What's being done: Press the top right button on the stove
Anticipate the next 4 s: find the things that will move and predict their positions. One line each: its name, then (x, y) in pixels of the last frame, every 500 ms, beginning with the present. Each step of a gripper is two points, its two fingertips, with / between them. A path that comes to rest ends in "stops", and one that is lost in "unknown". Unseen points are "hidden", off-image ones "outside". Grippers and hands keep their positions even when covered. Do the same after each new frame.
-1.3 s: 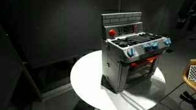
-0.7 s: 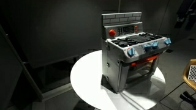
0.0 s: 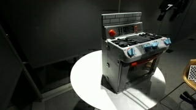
black robot gripper: (159, 20)/(171, 21) (149, 22)/(161, 21) (143, 23)/(156, 21) (141, 25)/(153, 22) (138, 26)/(150, 24) (137, 27)/(149, 25) (140, 26)/(153, 23) (149, 22)/(162, 19) (163, 14)/(175, 12)

